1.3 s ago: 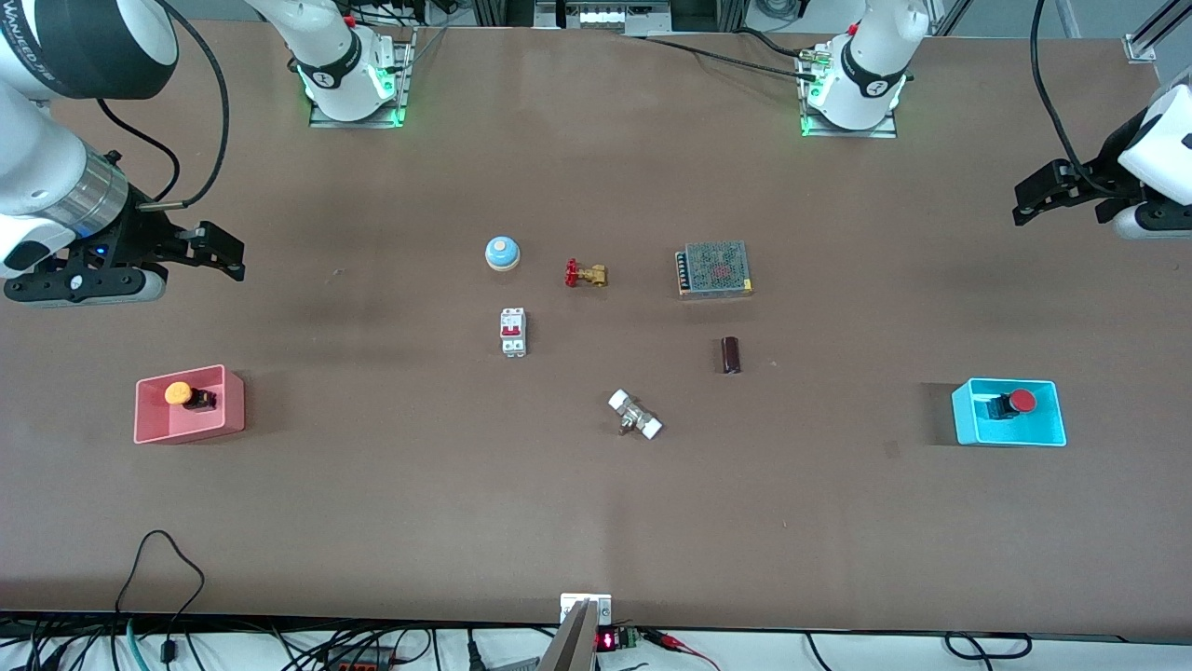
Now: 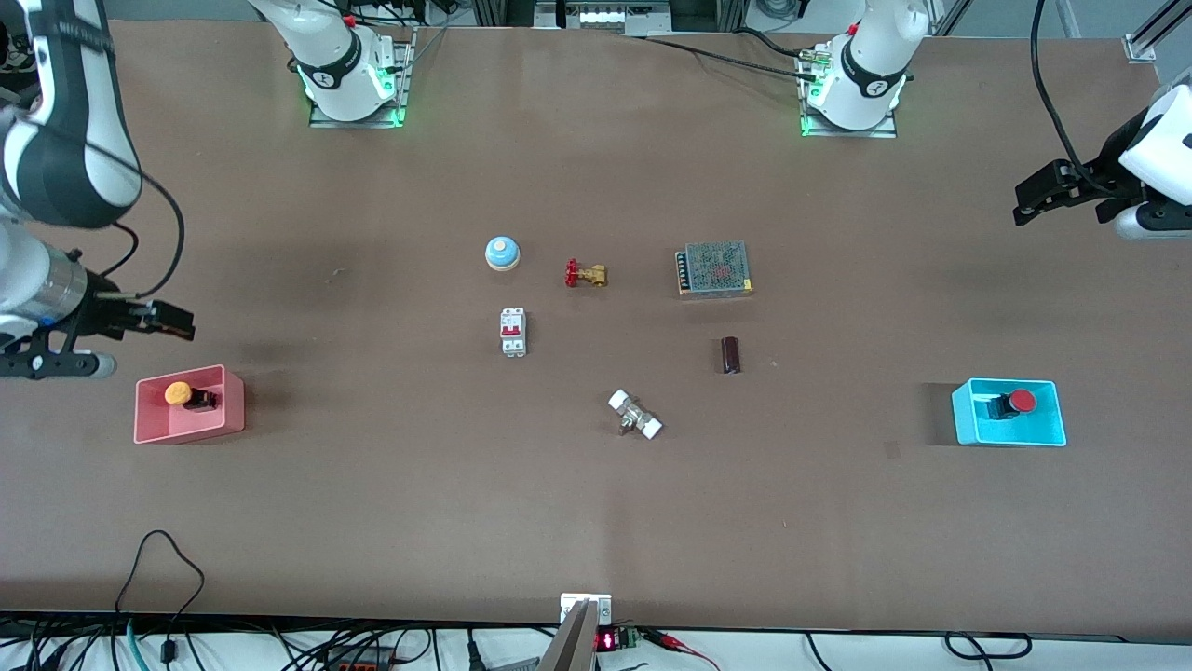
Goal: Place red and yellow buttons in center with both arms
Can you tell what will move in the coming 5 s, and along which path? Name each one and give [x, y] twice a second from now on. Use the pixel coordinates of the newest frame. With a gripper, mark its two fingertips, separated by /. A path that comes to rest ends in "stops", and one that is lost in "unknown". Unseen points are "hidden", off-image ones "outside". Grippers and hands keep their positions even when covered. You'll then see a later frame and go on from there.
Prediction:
red push button with black body: [1011, 404] [1011, 404] [1011, 404] [1011, 404] [1011, 404] [1011, 404] [1011, 404] [1025, 405] [1046, 400] [953, 389] [877, 370]
robot's left gripper: [1018, 219]/[1094, 218] [1008, 241]/[1084, 240] [999, 289]/[1071, 287] [1043, 376]/[1106, 364] [1024, 417]/[1081, 411] [987, 415]/[1039, 411] [986, 409]/[1024, 407] [1002, 415]/[1024, 414] [1029, 404]/[1054, 404] [935, 389]/[957, 389] [857, 367]/[876, 365]
robot's right gripper: [124, 334]/[188, 334] [109, 380]/[171, 373] [115, 395]/[175, 388] [118, 401]/[177, 394] [135, 412]/[192, 405] [143, 415]/[199, 404] [154, 417]/[209, 401] [157, 414]/[210, 397] [166, 411]/[208, 398] [177, 410]/[202, 401] [179, 410]/[201, 402]

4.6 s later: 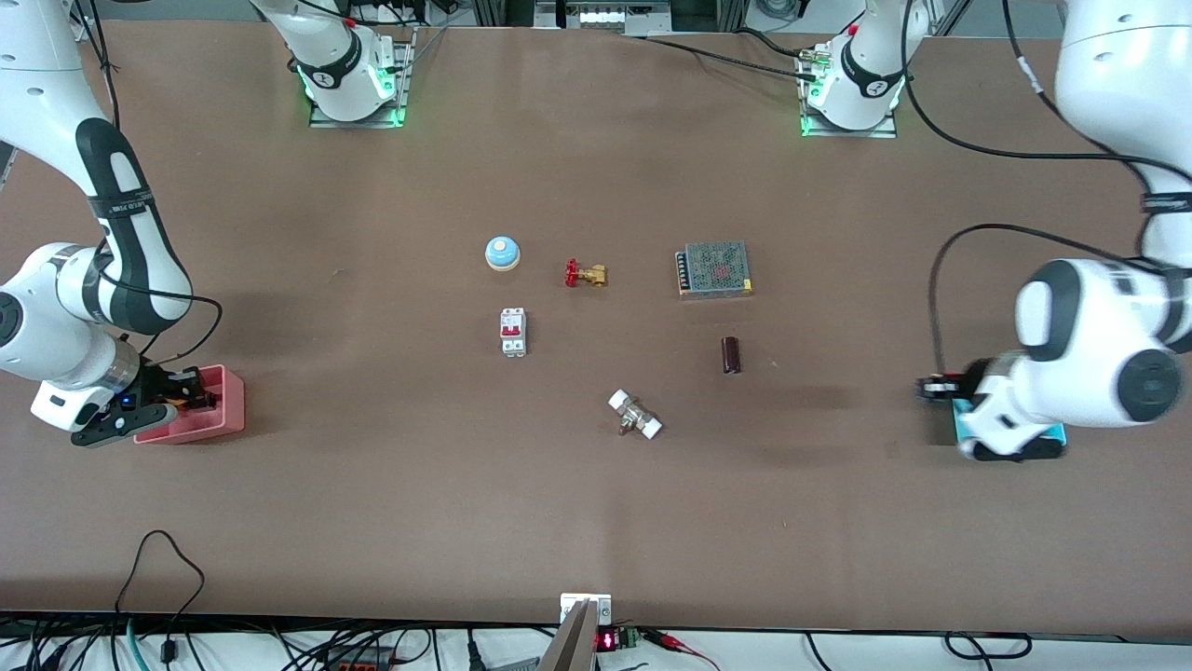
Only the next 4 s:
yellow push button with black body: [190, 395] [190, 395] [157, 381] [252, 348] [312, 349] [370, 351] [399, 352] stops
red push button with black body: [939, 388] [867, 367] [839, 356] stops
robot's left gripper: [918, 386]/[939, 385] [852, 365]/[870, 364] [820, 358]/[837, 356] [814, 360]/[855, 355] [843, 360]/[895, 354] [920, 367]/[982, 361] [978, 312]/[1051, 310] [972, 306]/[1045, 305] [987, 294]/[1061, 301]
robot's right gripper: [177, 410]/[202, 401] [179, 410]/[200, 403] [146, 396]/[170, 388] [229, 355]/[254, 350] [363, 362]/[384, 360] [382, 362]/[402, 359] [384, 362]/[411, 357] [365, 374]/[415, 366] [268, 354]/[333, 349]

